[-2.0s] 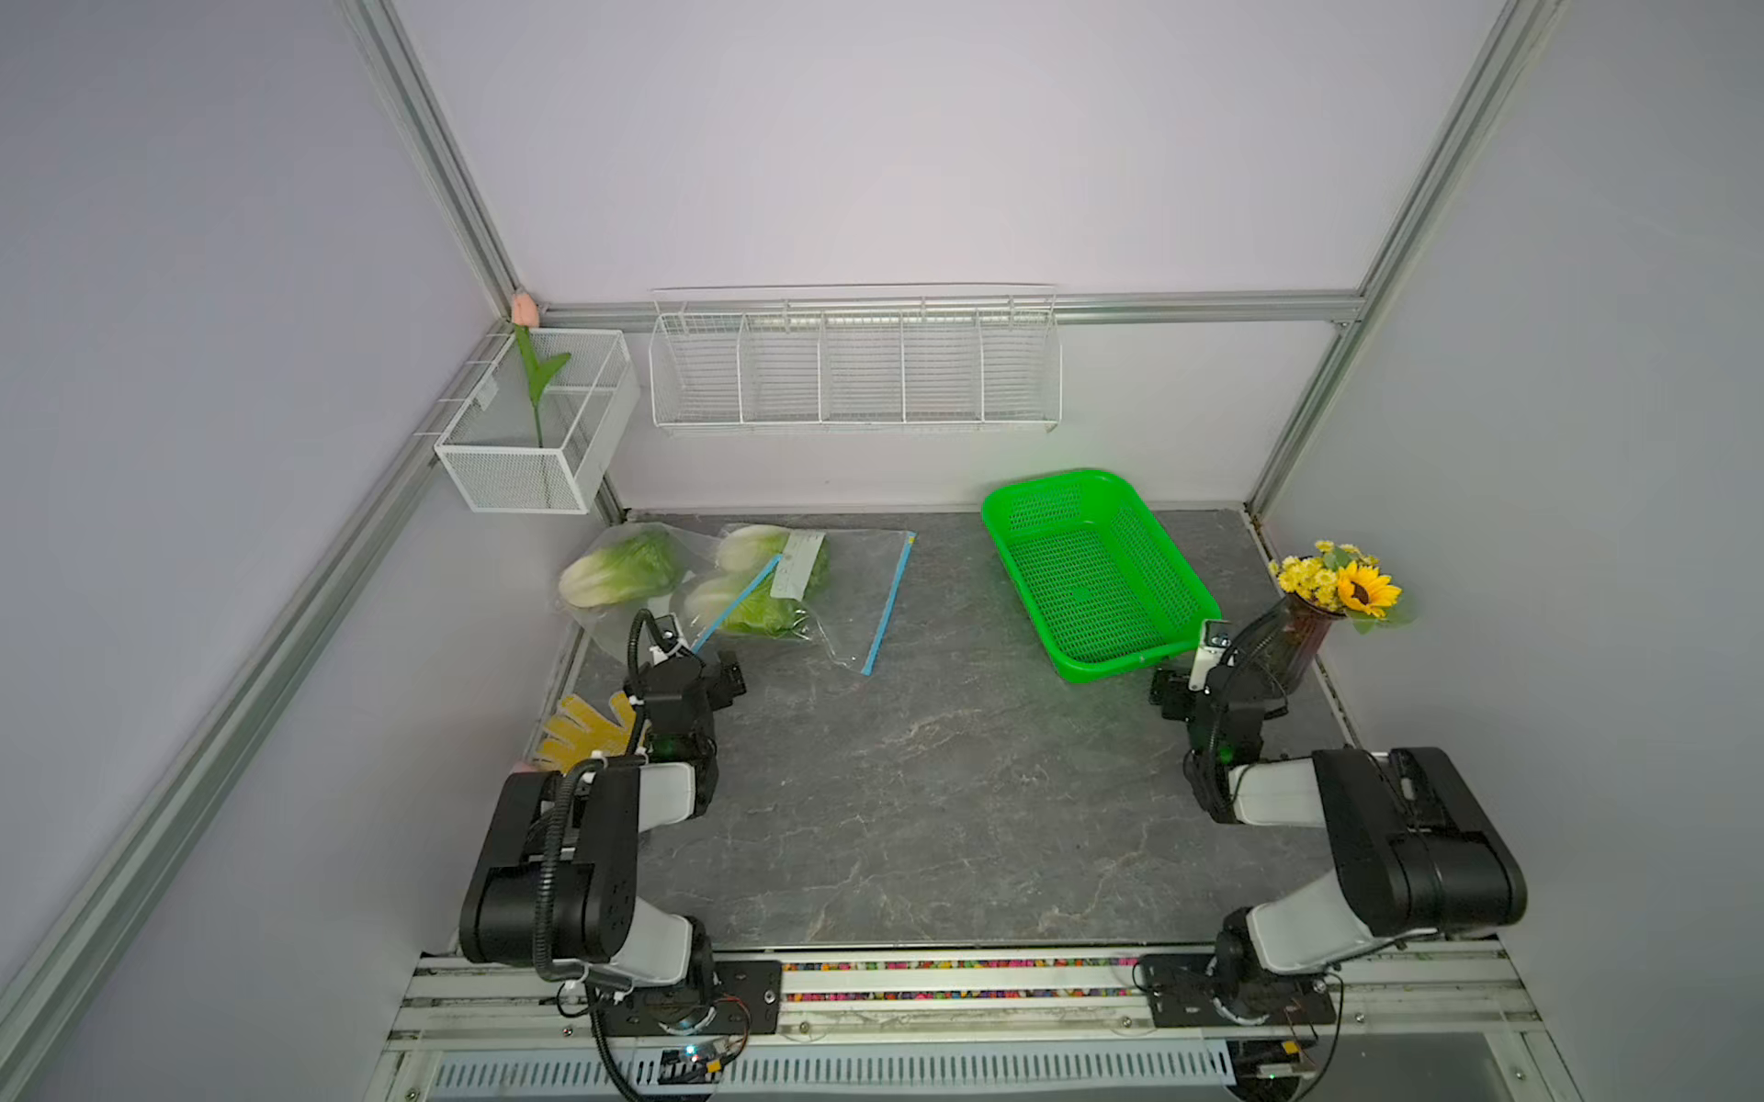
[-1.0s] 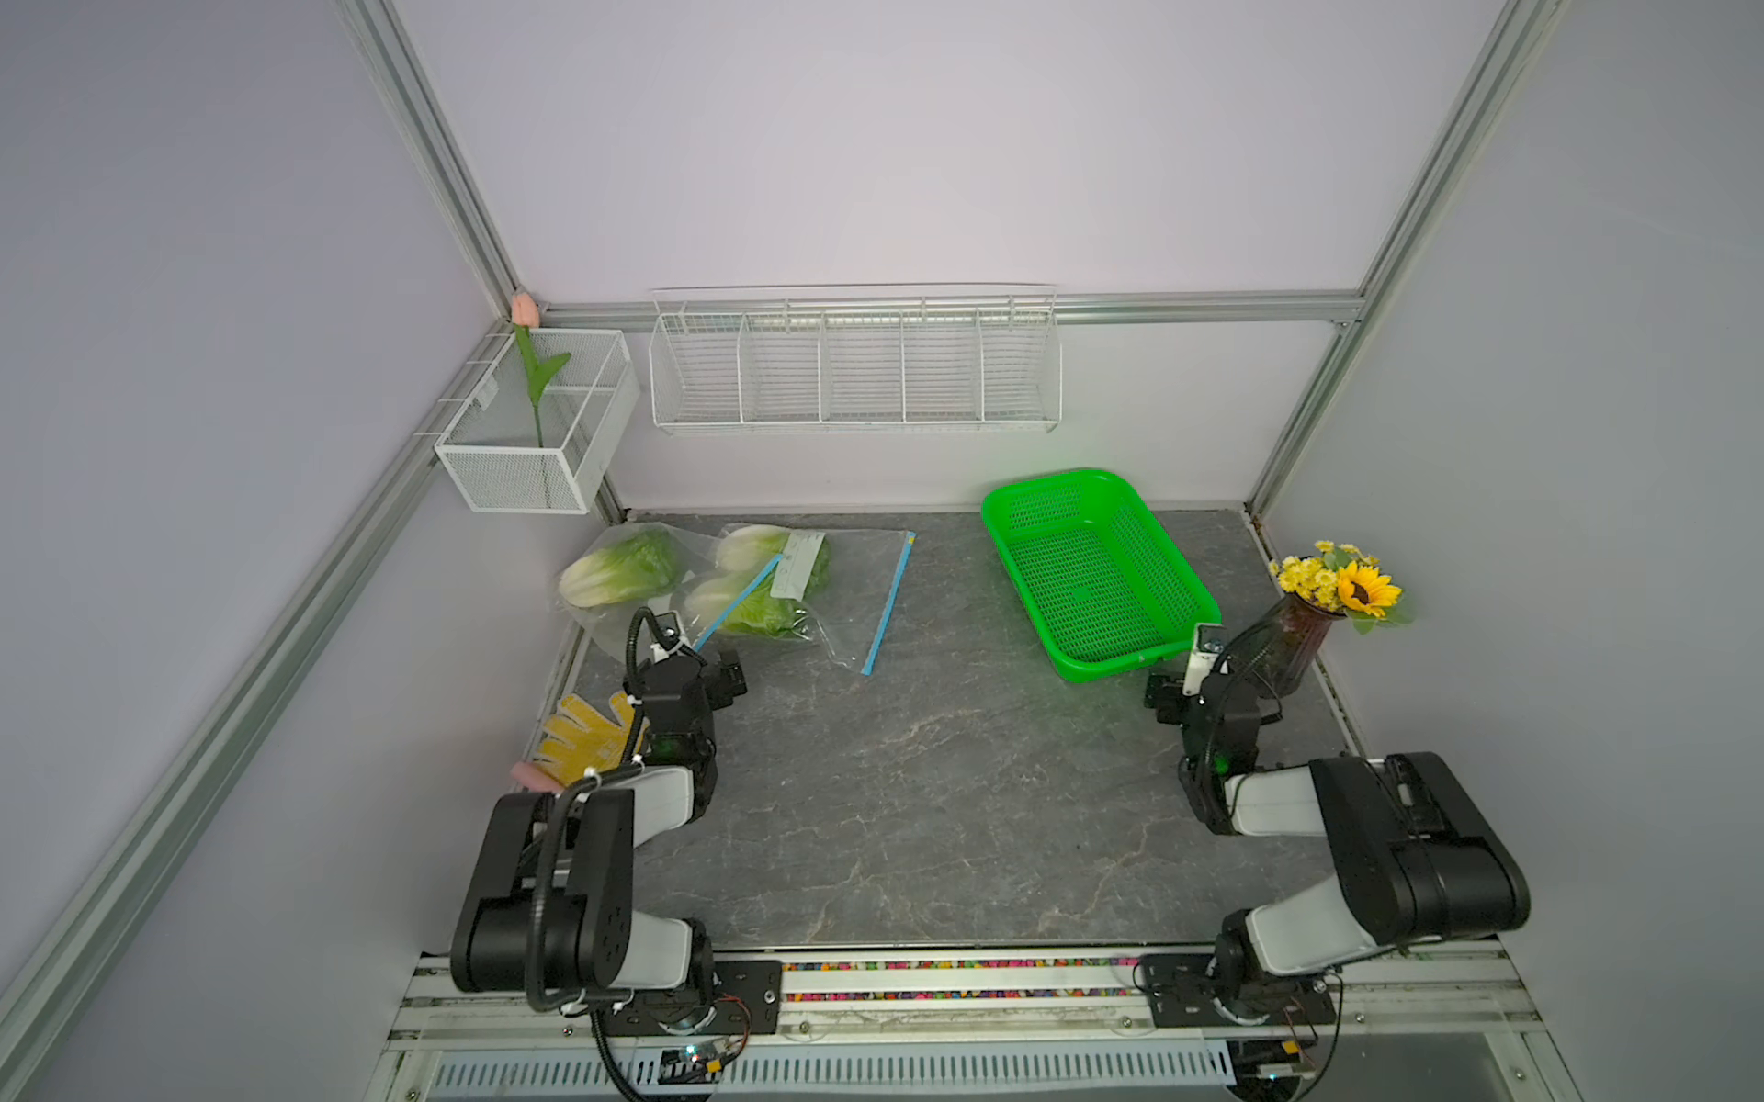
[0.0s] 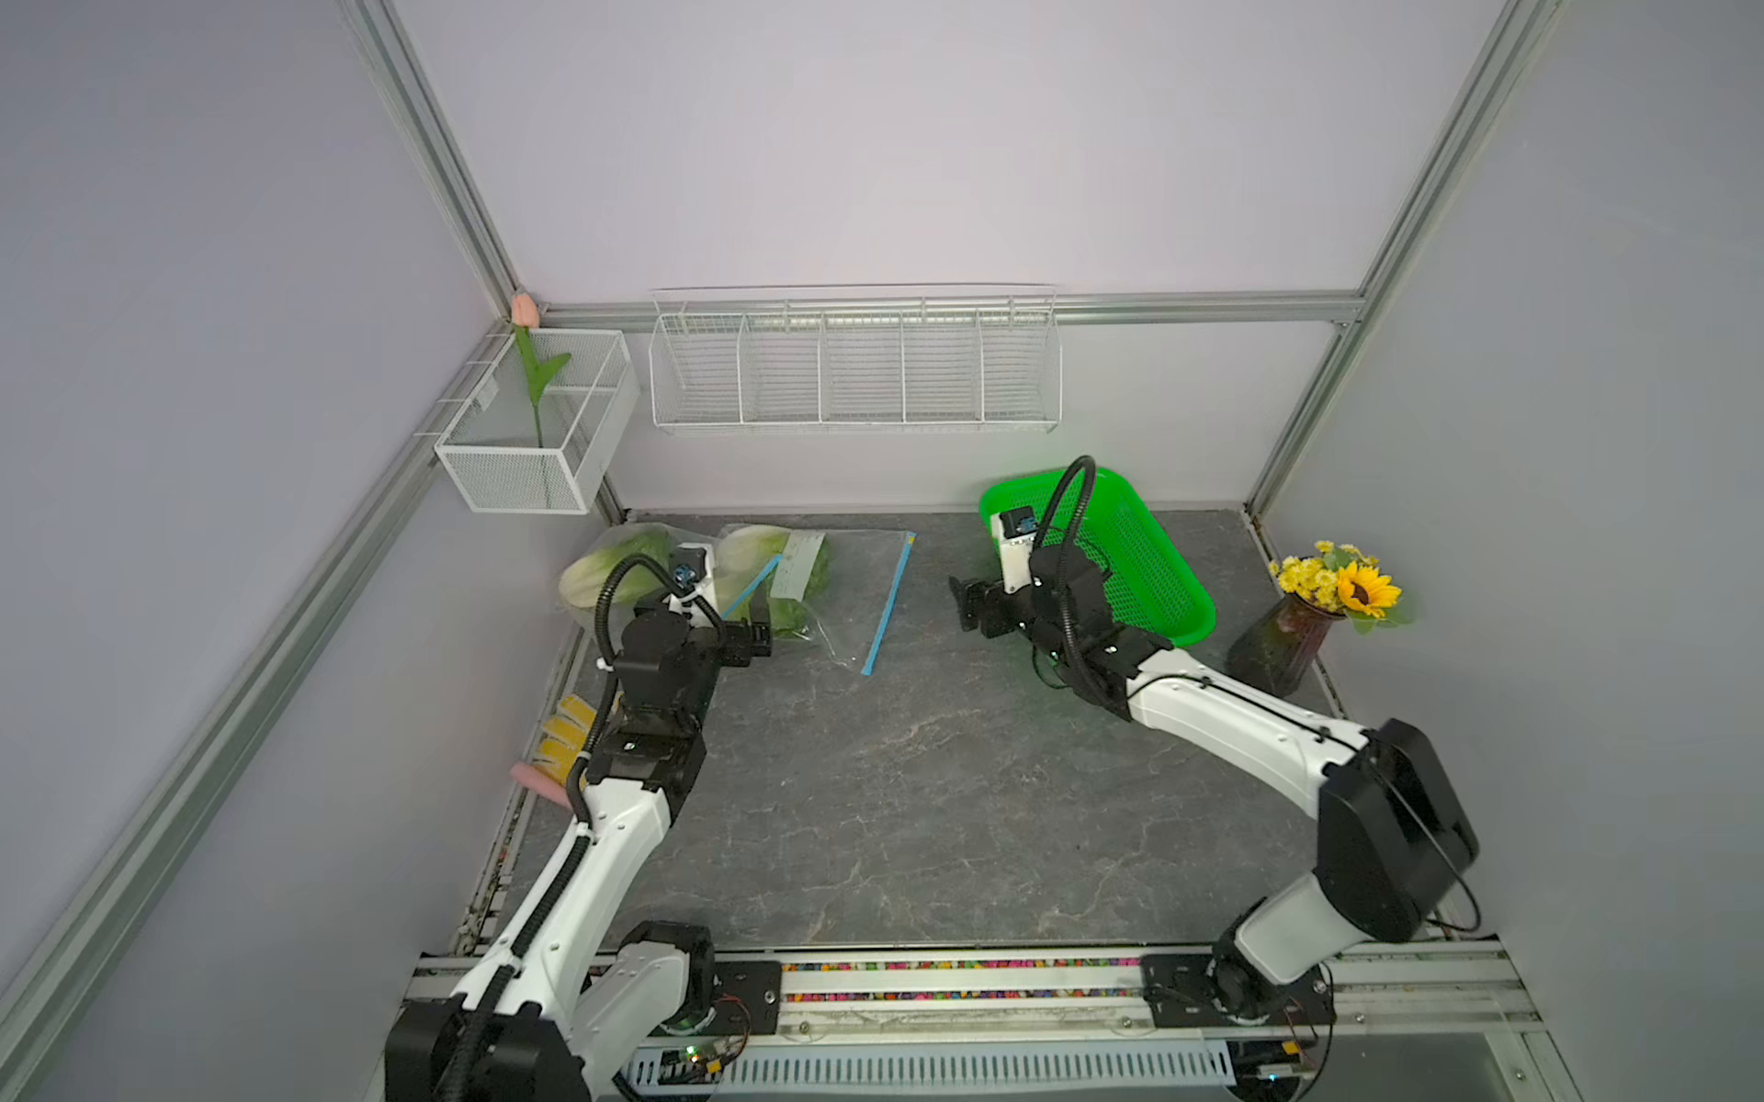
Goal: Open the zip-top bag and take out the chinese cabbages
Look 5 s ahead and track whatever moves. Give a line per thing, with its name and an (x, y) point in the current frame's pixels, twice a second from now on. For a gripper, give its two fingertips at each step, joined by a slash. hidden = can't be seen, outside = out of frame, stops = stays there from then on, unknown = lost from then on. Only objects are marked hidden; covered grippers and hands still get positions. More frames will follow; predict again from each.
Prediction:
clear zip-top bag of cabbages with blue zipper: (799, 592) (799, 592) (799, 592) (801, 592) (832, 592) (896, 613) (983, 659) stops
chinese cabbage: (766, 554) (766, 554) (766, 554) (772, 556) (823, 570) (893, 608) (974, 666) (950, 649) stops
robot's left gripper: (683, 582)/(761, 586) (676, 595)/(758, 609) (687, 600)/(766, 617) (691, 603)/(770, 619) (695, 598)/(772, 612) (715, 595)/(789, 607) (748, 562)/(816, 585) (795, 545)/(851, 577) (905, 490)/(937, 538) (971, 540)/(981, 568) (995, 545)/(1000, 569)
robot's right gripper: (953, 578)/(1008, 564) (874, 597)/(924, 601) (851, 598)/(883, 604) (865, 603)/(867, 603) (891, 559)/(893, 558) (927, 550)/(929, 548) (962, 577)/(963, 575) (990, 607)/(991, 604) (1008, 620)/(1008, 618) stops

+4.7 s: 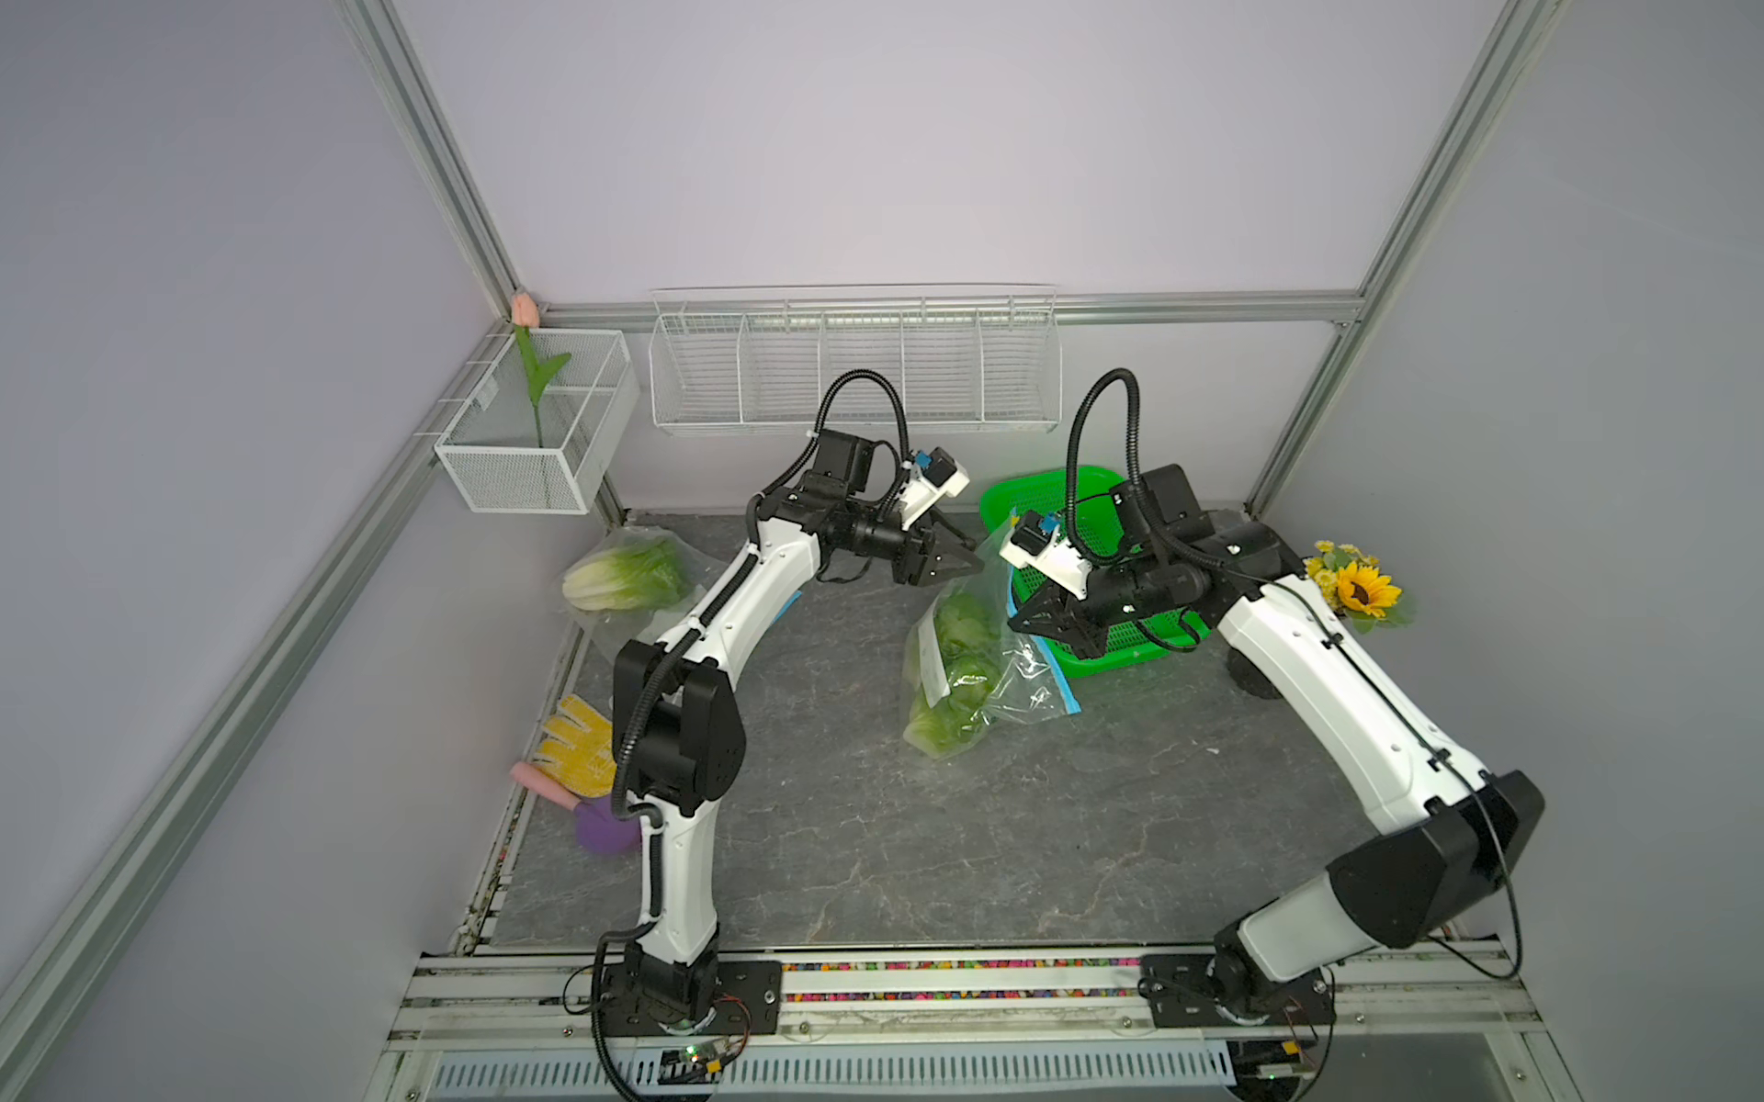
robot's right gripper: (1012, 626)/(1013, 625) (1013, 626)/(1014, 624) (1019, 622)/(1044, 578) (985, 537)/(1038, 507) (989, 537)/(1016, 527) (1013, 529)/(1015, 528) (997, 546)/(998, 545) (998, 554)/(998, 553) (995, 562)/(996, 561) (993, 568)/(994, 564) (968, 583)/(976, 559)

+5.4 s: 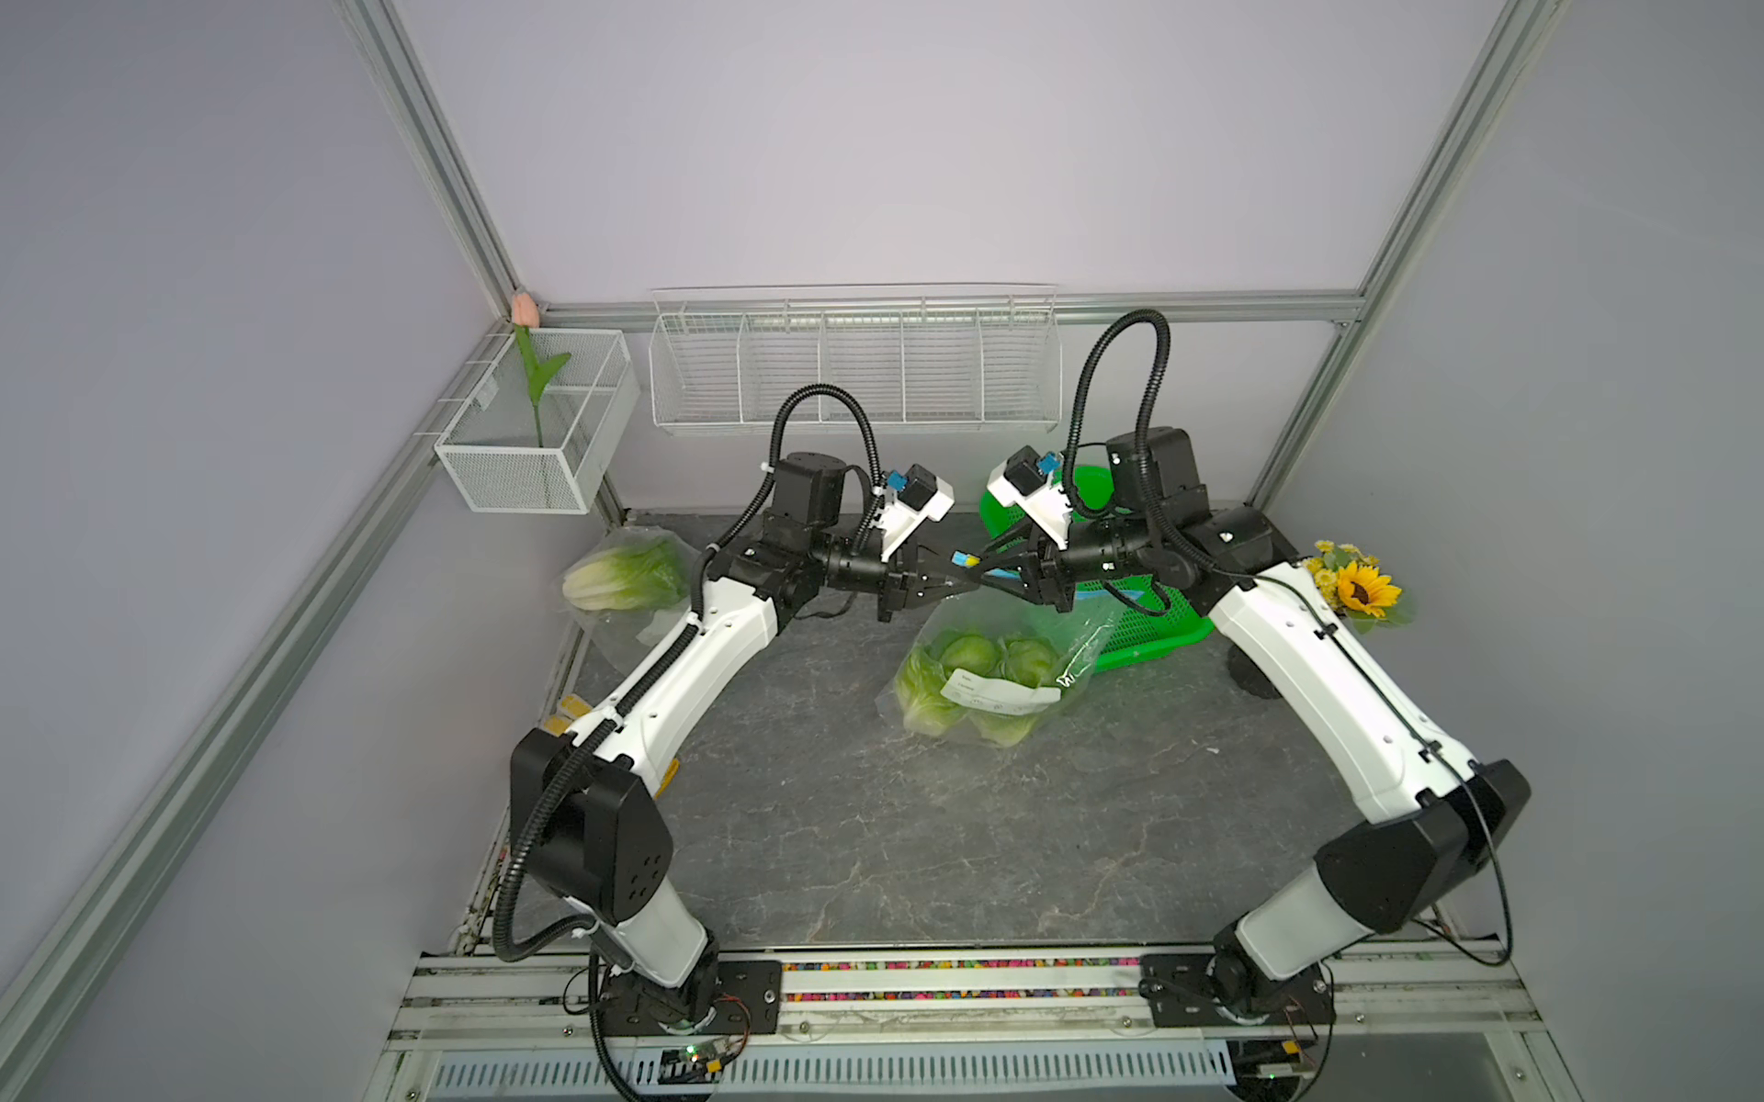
clear zip-top bag of cabbages with blue zipper: (998, 650) (996, 650) (994, 650) (992, 650) (992, 650) (989, 648) (978, 643) (961, 634) (942, 625) stops
chinese cabbage: (943, 678) (942, 678) (941, 678) (940, 678) (940, 678) (937, 677) (928, 673) (911, 665) (893, 656) stops
robot's left gripper: (979, 582)/(979, 583) (977, 583)/(977, 584) (963, 581)/(963, 583) (964, 582)/(964, 583) (964, 582)/(964, 584) (958, 584)/(958, 585) (938, 572)/(939, 573) (905, 551)/(905, 552) (883, 545)/(883, 546) stops
robot's right gripper: (969, 575)/(974, 561) (966, 569)/(969, 560) (970, 570)/(974, 560) (952, 569)/(956, 556) (954, 568)/(955, 564) (965, 573)/(966, 569) (988, 577)/(989, 573) (1017, 580)/(1018, 576) (1043, 583)/(1045, 579) (1060, 585)/(1062, 581) (1055, 585)/(1070, 563)

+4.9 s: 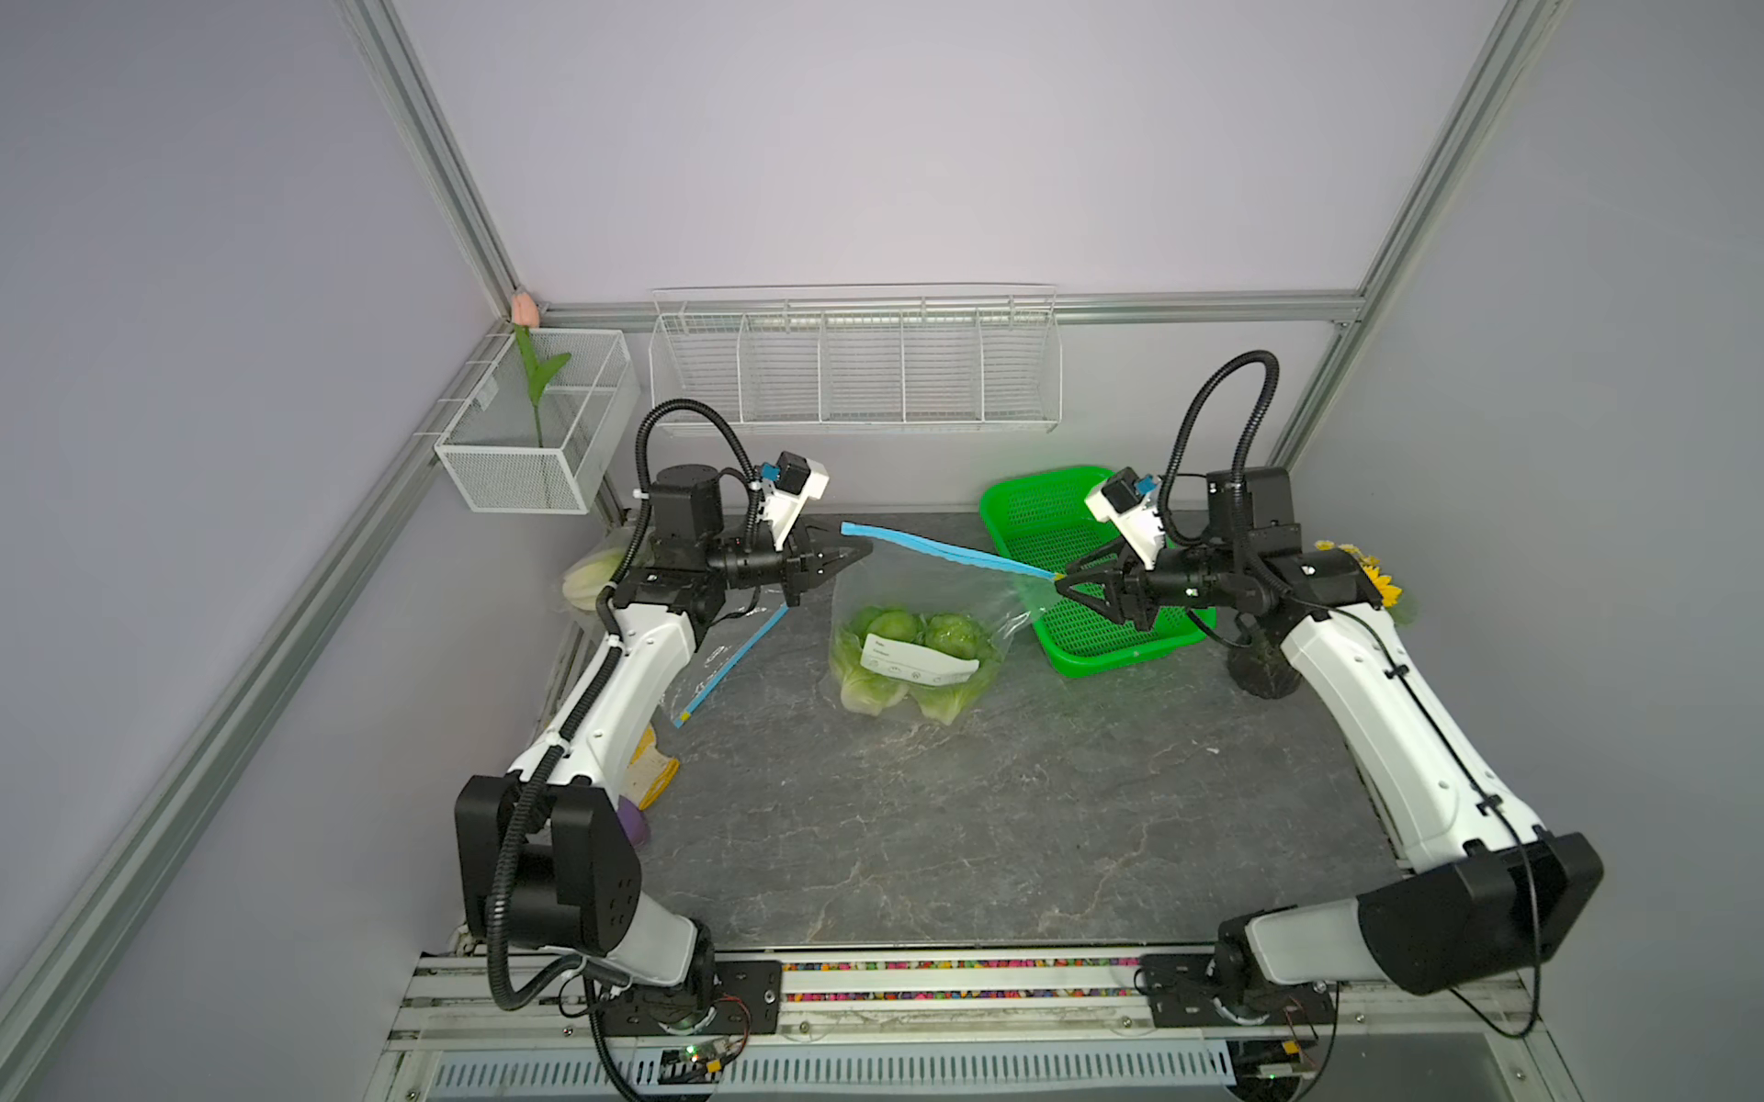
robot's left gripper: (870, 546)/(871, 547) (886, 584)/(886, 585) (885, 587)/(886, 588) (886, 586)/(887, 587) (889, 589)/(889, 590) (889, 590)/(890, 591) (890, 591)/(890, 592) (888, 587)/(894, 598) (901, 467)/(953, 527) (954, 528)/(993, 569) (960, 549)/(996, 590)
robot's right gripper: (1057, 587)/(1067, 571) (1072, 568)/(1106, 556) (1011, 594)/(1034, 610) (996, 581)/(1011, 606) (991, 579)/(1002, 600) (973, 577)/(985, 597) (975, 588)/(983, 602) (983, 598)/(984, 600) stops

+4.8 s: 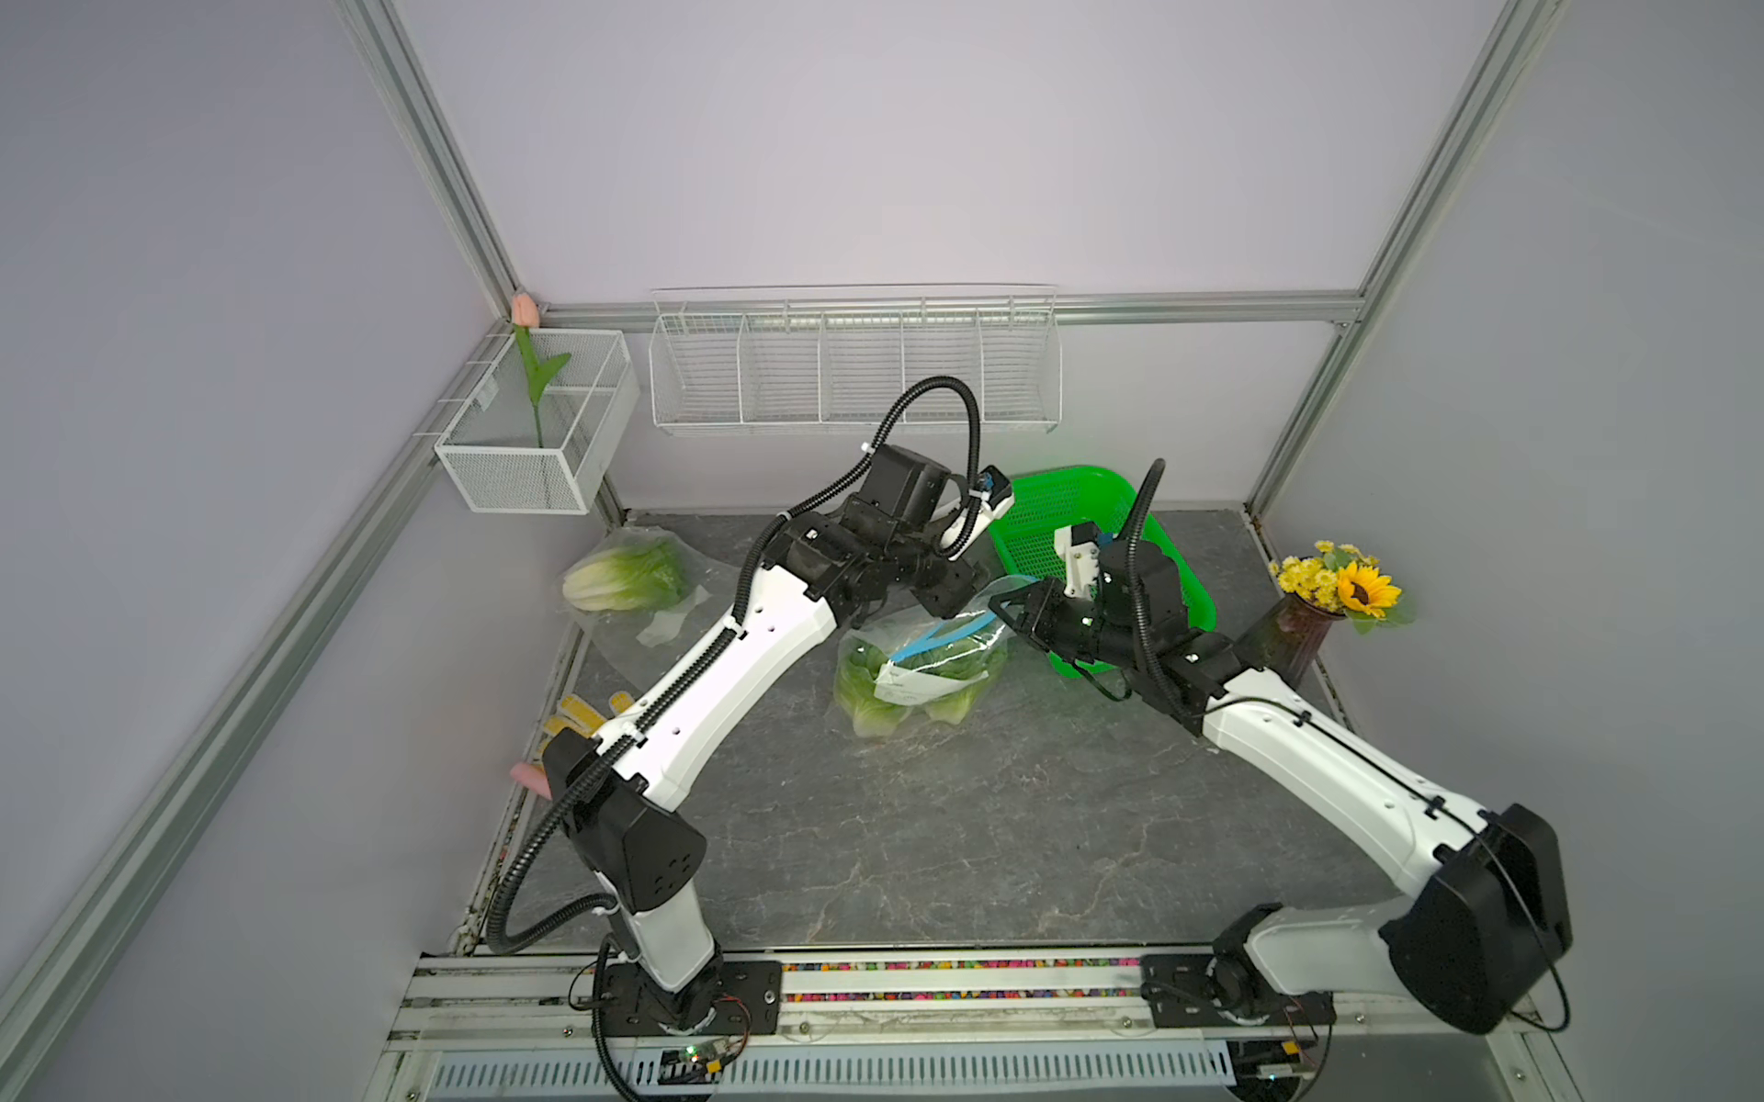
clear zip-top bag of cabbages with blue zipper: (929, 653) (929, 653) (932, 645) (907, 647) (882, 649) (866, 650) stops
chinese cabbage: (882, 675) (882, 675) (885, 672) (866, 663) (847, 654) (835, 647) stops
robot's left gripper: (954, 544)/(989, 583) (961, 556)/(988, 584) (959, 566)/(961, 568) (880, 524)/(882, 525) (851, 530)/(853, 531) (917, 570)/(919, 571) (946, 584)/(947, 585) (948, 583)/(949, 584) (951, 577)/(952, 577) (951, 574)/(959, 577) (810, 548)/(867, 542)
robot's right gripper: (990, 601)/(992, 602) (993, 602)/(994, 603) (995, 600)/(996, 602) (917, 533)/(918, 534) (896, 578)/(898, 579) (972, 649)/(977, 651) (988, 607)/(1004, 614) (932, 586)/(940, 593) (916, 593)/(922, 599) (903, 621)/(914, 630) (893, 629)/(903, 635)

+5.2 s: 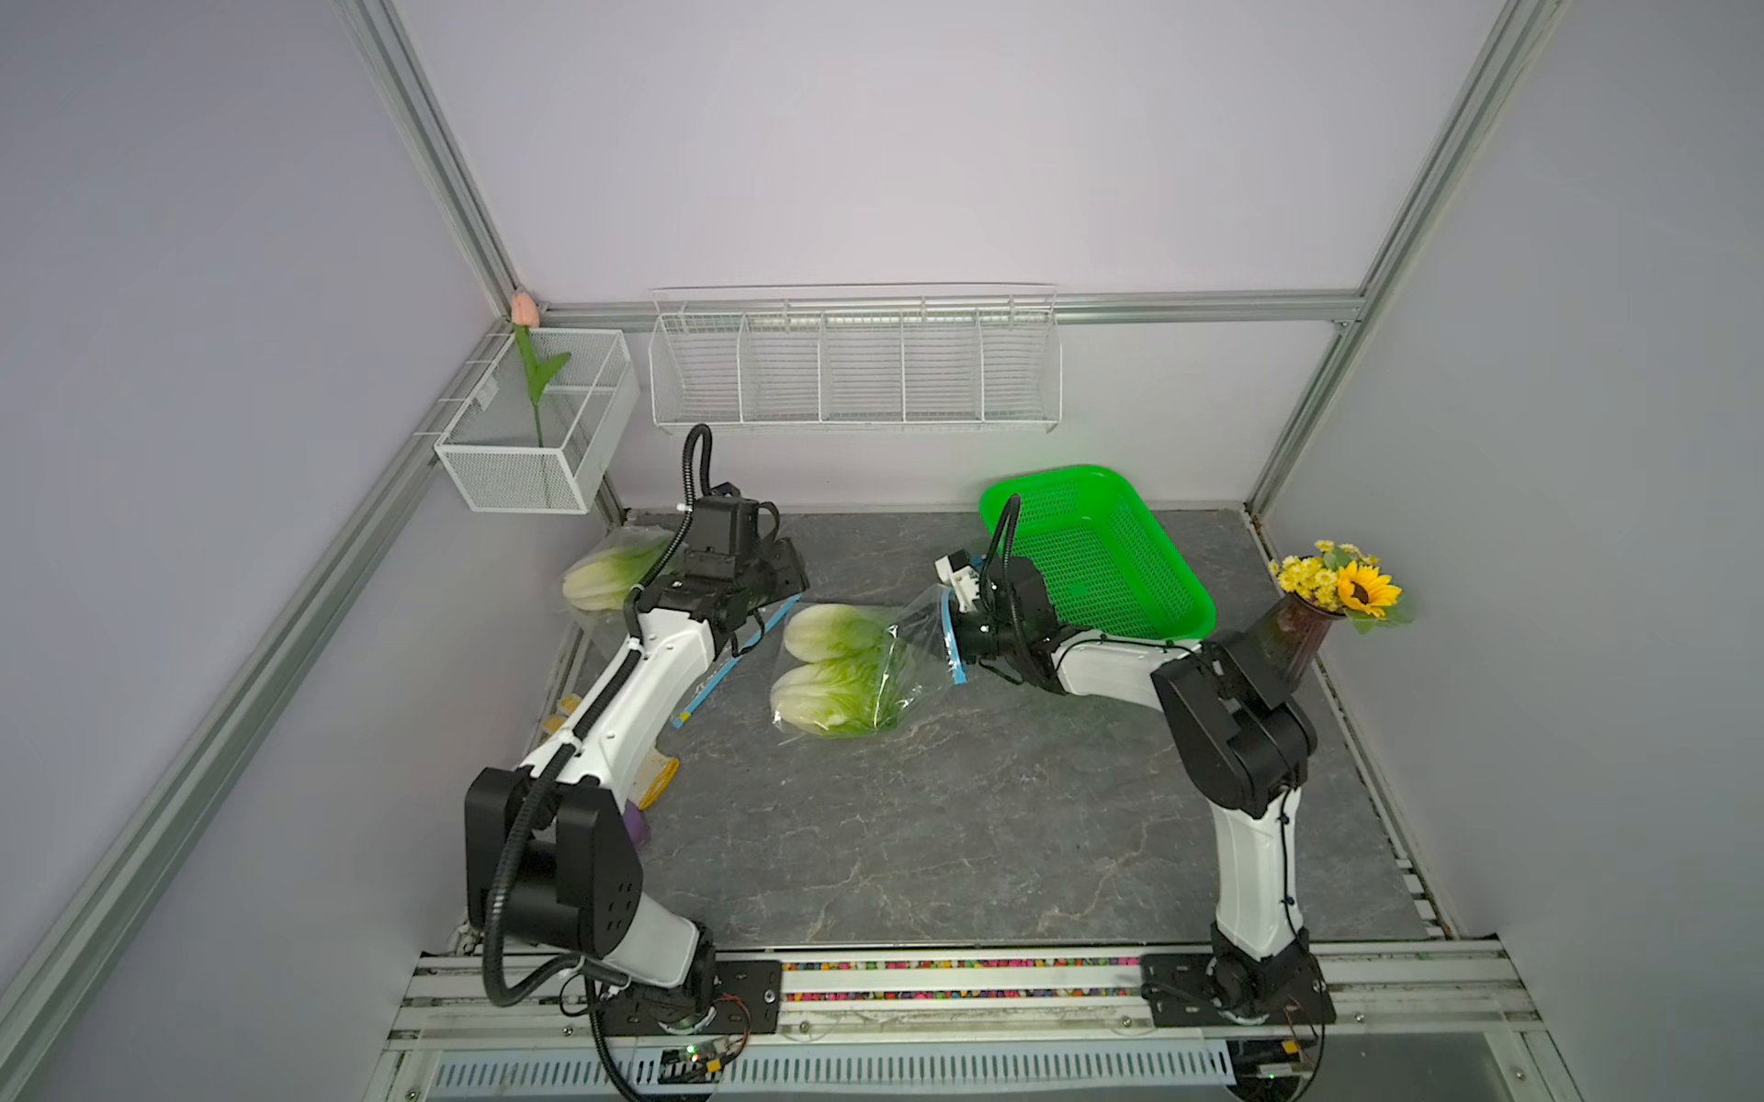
clear zip-top bag of cabbages with blue zipper: (865, 664) (861, 666) (856, 665) (854, 664) (868, 669) (874, 658) (879, 661) (884, 661) (888, 662) (899, 678) (945, 675)
chinese cabbage: (838, 634) (837, 636) (834, 634) (835, 634) (849, 636) (843, 628) (854, 628) (857, 628) (863, 630) (905, 650) (954, 642)
robot's left gripper: (764, 574)/(804, 560) (785, 626)/(806, 617) (795, 625)/(809, 619) (796, 623)/(809, 618) (804, 624)/(816, 619) (803, 625)/(815, 621) (777, 651)/(825, 628) (810, 656)/(824, 647) (812, 653)/(813, 652) (799, 658)/(800, 657) (785, 658)/(788, 656)
robot's right gripper: (892, 630)/(902, 635) (894, 650)/(903, 654) (875, 649)/(888, 653) (867, 650)/(881, 654) (895, 662)/(907, 666) (875, 632)/(886, 636) (887, 639)/(888, 640) (890, 639)/(891, 639) (896, 636)/(897, 637) (933, 653)/(935, 653) (974, 649)/(976, 648)

